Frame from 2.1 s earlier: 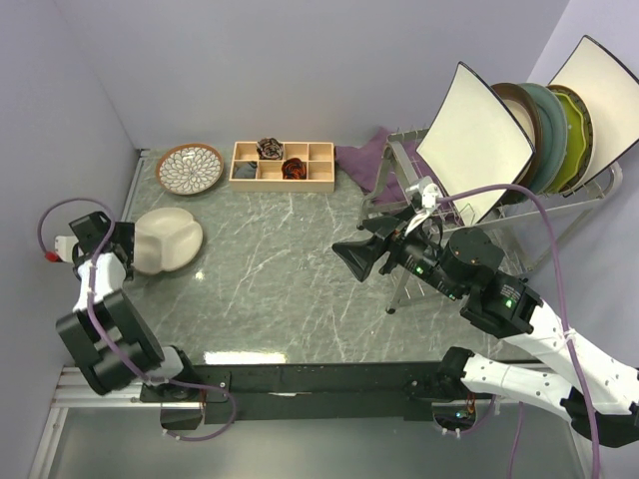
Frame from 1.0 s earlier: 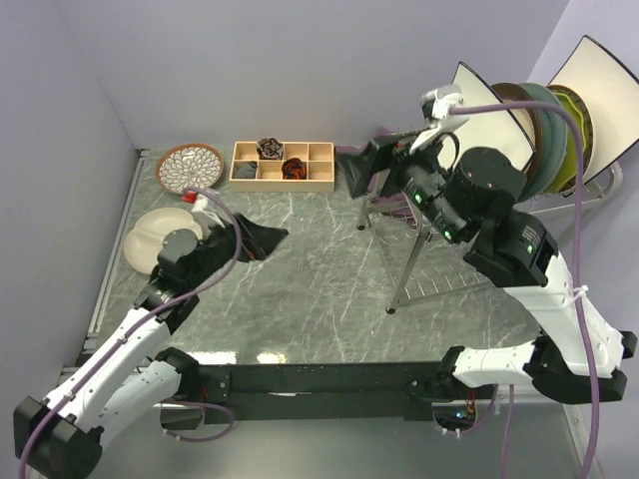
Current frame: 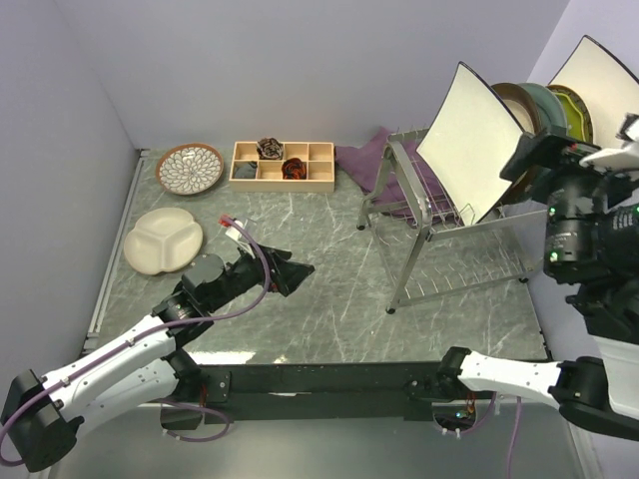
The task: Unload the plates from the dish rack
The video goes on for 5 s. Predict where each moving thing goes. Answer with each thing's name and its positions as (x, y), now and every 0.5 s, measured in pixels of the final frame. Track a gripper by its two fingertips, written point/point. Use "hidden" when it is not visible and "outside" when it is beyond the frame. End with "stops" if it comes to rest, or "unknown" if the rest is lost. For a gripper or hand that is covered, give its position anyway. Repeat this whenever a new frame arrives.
white square plate with black rim: (473, 145) (473, 145) (473, 145) (473, 145) (473, 145) (472, 145) (468, 145) (461, 145) (454, 148) stops
robot's right gripper: (517, 129)/(578, 147) (475, 156)/(529, 164) (474, 161)/(520, 166) (471, 161)/(514, 163) (481, 162)/(527, 167) (478, 147)/(526, 153) (464, 148)/(503, 148) (462, 146)/(490, 145) (473, 149)/(485, 148) stops

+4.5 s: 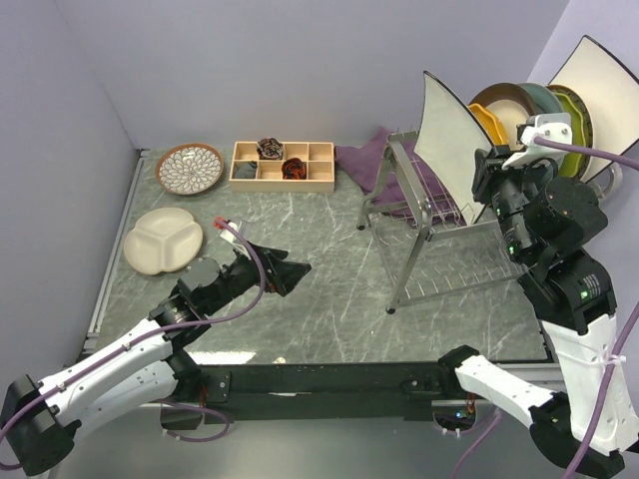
white square plate with black rim: (453, 148) (455, 147) (460, 144) (460, 137) (466, 140) (469, 151) (465, 153) stops
robot's left gripper: (288, 252)/(310, 264) (288, 253)/(310, 264) (287, 252)/(310, 264) (286, 251)/(309, 262) (289, 242)/(311, 250) (293, 230)/(316, 234) (294, 230)/(317, 235) (293, 236)/(316, 241) stops
robot's right gripper: (472, 148)/(482, 147) (474, 147)/(483, 146) (483, 141)/(490, 140) (481, 124)/(489, 123) (494, 110)/(501, 109) (552, 81)/(552, 81) (498, 78)/(547, 88) (474, 111)/(502, 116) (470, 124)/(492, 126) (469, 122)/(488, 123) (468, 118)/(484, 119)

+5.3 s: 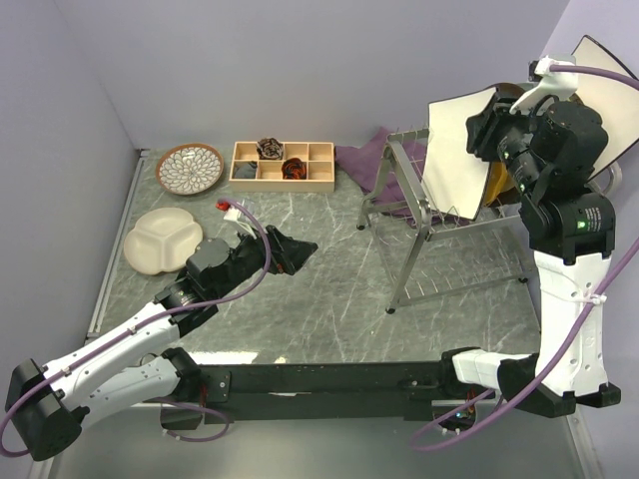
white square plate with black rim: (459, 154) (460, 154) (461, 154) (462, 154) (462, 155) (463, 155) (484, 137) (498, 100) (489, 62) (396, 98) (323, 160)
robot's left gripper: (292, 239)/(316, 244) (292, 240)/(316, 245) (291, 239)/(315, 245) (291, 239)/(315, 245) (291, 239)/(315, 245) (291, 239)/(315, 245) (291, 240)/(315, 245) (291, 240)/(314, 245) (280, 240)/(303, 245) (258, 242)/(280, 248) (243, 252)/(258, 263)
robot's right gripper: (465, 118)/(484, 119) (466, 124)/(487, 126) (467, 141)/(487, 144) (464, 146)/(485, 150) (462, 154)/(474, 156) (474, 155)/(480, 156) (498, 140)/(505, 141) (512, 115)/(519, 116) (502, 63)/(508, 65) (423, 74)/(426, 74) (344, 163)/(346, 162)

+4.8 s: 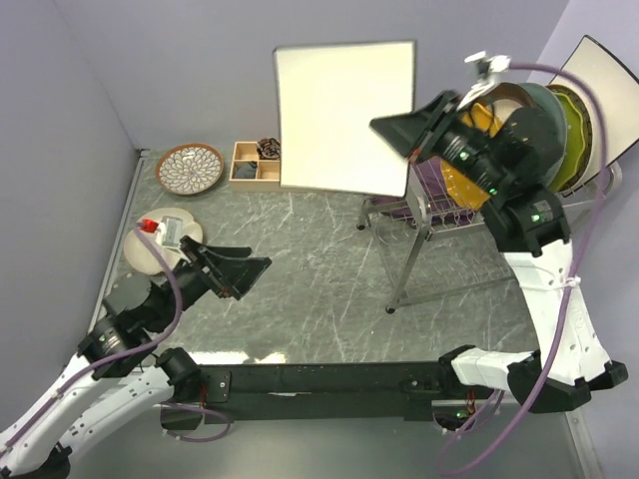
white square plate with black rim: (345, 118) (305, 201) (291, 246) (284, 264) (276, 277) (281, 266) (282, 256) (293, 257) (300, 251) (307, 243) (310, 236)
robot's left gripper: (251, 249)/(270, 257) (242, 255)/(255, 266) (260, 256)/(264, 265) (266, 273)/(266, 275) (254, 284)/(255, 284) (267, 271)/(269, 270) (269, 260)/(271, 258) (277, 265)/(279, 264) (280, 257)/(284, 253) (289, 242)/(291, 240) (292, 239)/(295, 235)
robot's right gripper: (371, 120)/(374, 119) (335, 199)/(337, 198) (319, 236)/(319, 234) (312, 242)/(314, 236) (305, 178)/(321, 165) (340, 152)/(367, 140) (367, 158)/(394, 144) (387, 173)/(410, 153) stops

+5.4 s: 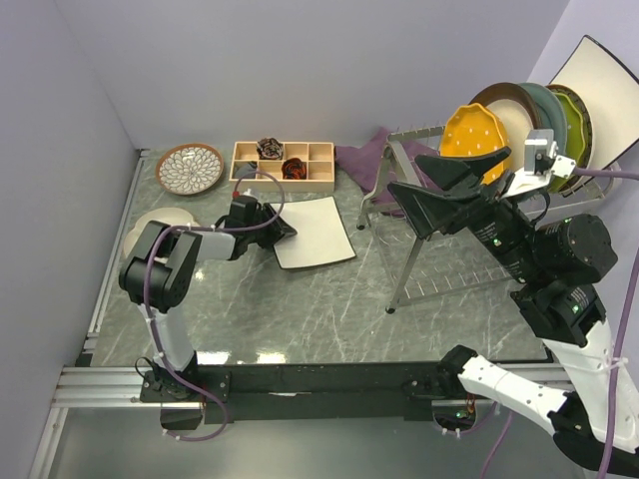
robot's left gripper: (285, 238)/(294, 231) (268, 235)/(286, 225) (267, 238)/(283, 229) (274, 235)/(288, 227) (264, 237)/(290, 224) (275, 231)/(304, 227) (278, 246)/(306, 244) stops
robot's right gripper: (386, 176)/(411, 153) (394, 180)/(418, 154) (395, 181)/(419, 155) (382, 175)/(408, 153) (380, 151)/(415, 137) (411, 118)/(461, 122) (470, 121)/(513, 130) (485, 137)/(512, 142) (495, 148)/(512, 150) (494, 146)/(509, 146) (490, 144)/(501, 143)

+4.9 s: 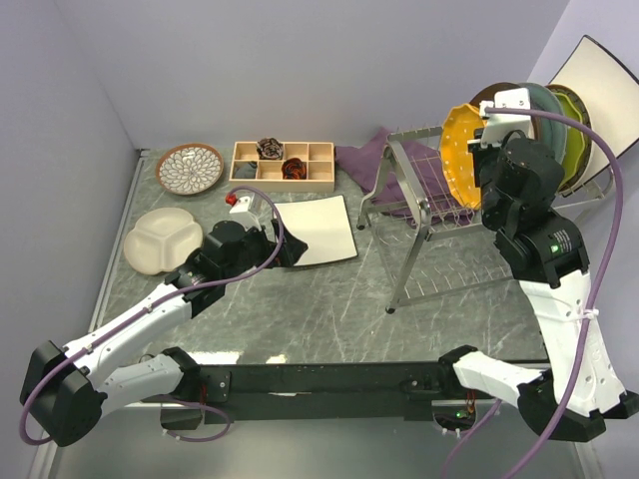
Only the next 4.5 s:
orange polka-dot plate: (469, 156) (467, 153) (475, 145) (473, 132) (470, 118) (465, 103) (441, 104) (406, 124) (366, 163) (321, 198)
robot's left gripper: (278, 245)/(306, 244) (279, 245)/(306, 244) (279, 241)/(305, 239) (284, 218)/(309, 216) (295, 191)/(320, 190) (324, 155)/(344, 154) (342, 145)/(359, 143) (350, 137)/(362, 137) (342, 159)/(343, 159) (291, 198)/(293, 197)
robot's right gripper: (490, 145)/(502, 144) (491, 138)/(502, 136) (501, 123)/(513, 121) (505, 106)/(515, 104) (512, 82)/(522, 81) (511, 63)/(520, 63) (486, 65)/(495, 65) (452, 81)/(460, 81) (404, 115)/(410, 114) (385, 118)/(419, 109)

